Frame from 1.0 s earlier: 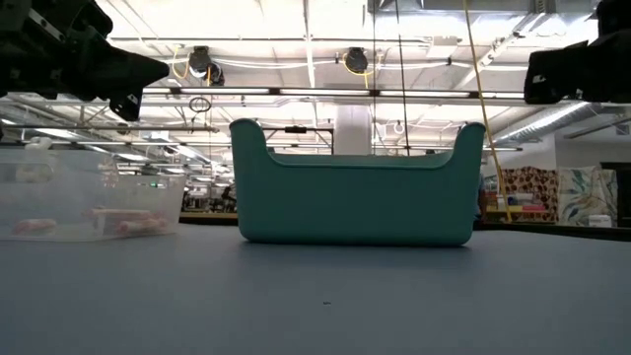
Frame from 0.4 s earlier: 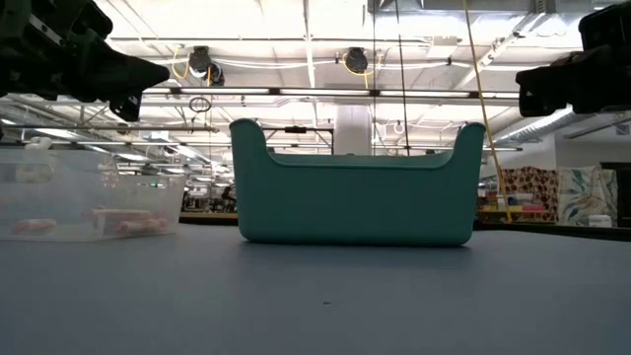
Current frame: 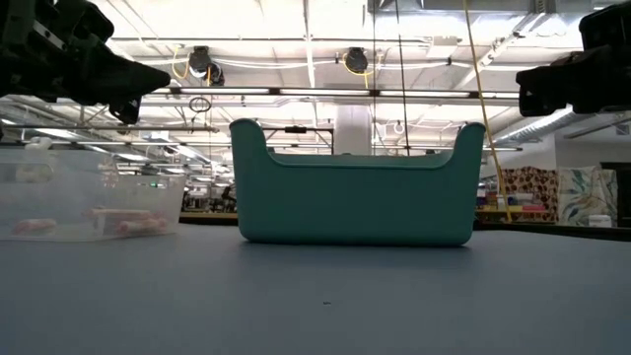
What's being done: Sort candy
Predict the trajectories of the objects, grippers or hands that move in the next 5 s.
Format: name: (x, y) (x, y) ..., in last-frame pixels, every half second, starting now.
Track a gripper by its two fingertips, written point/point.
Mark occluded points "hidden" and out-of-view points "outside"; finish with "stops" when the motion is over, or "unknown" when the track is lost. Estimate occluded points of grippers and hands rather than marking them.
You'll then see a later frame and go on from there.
robot's left gripper: (166, 78)/(166, 78) (163, 91)/(163, 91) (153, 82)/(153, 82) (147, 72)/(147, 72) (144, 72)/(144, 72) (143, 71)/(143, 71) (147, 74)/(147, 74) stops

